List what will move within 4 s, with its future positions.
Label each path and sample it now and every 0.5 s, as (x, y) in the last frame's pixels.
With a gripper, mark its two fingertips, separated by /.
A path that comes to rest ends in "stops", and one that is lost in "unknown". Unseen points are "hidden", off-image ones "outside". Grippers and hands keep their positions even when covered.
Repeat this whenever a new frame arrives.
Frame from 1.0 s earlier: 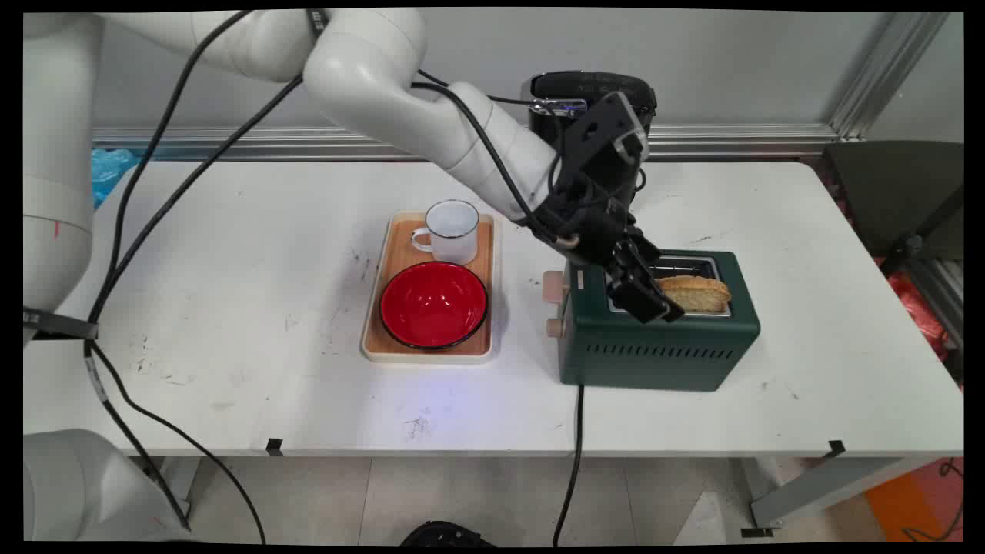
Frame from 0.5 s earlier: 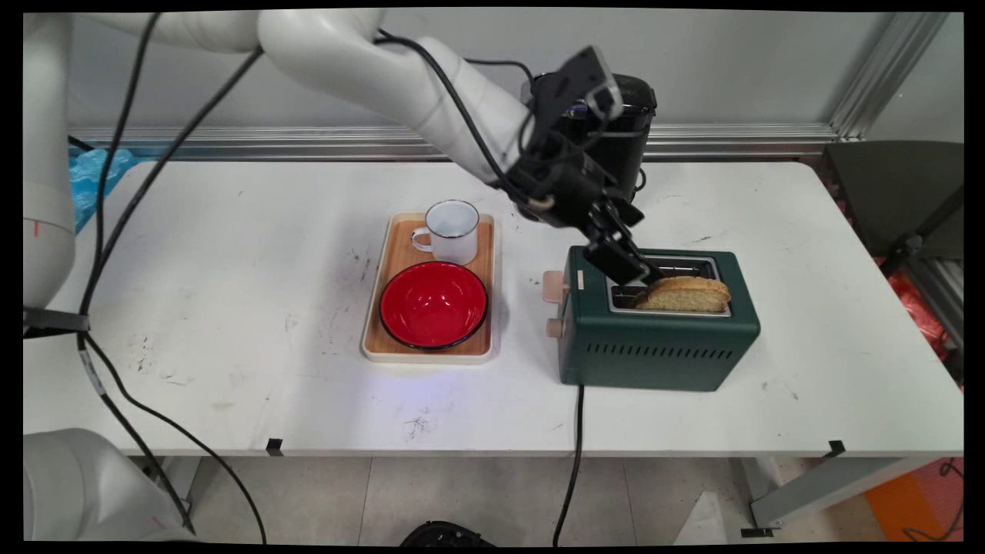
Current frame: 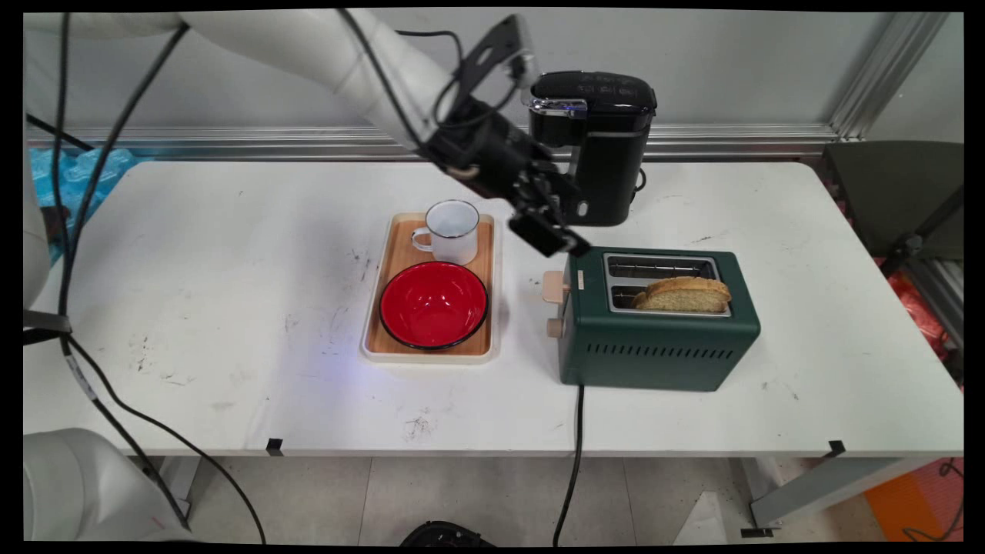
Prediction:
black robot gripper: (583, 249)/(576, 192) (523, 251)/(518, 211) (509, 241)/(510, 230) (524, 240)/(526, 232) (535, 251)/(536, 243) (544, 264)/(545, 256) (552, 277)/(554, 269) (552, 285)/(553, 277) (551, 293)/(553, 285)

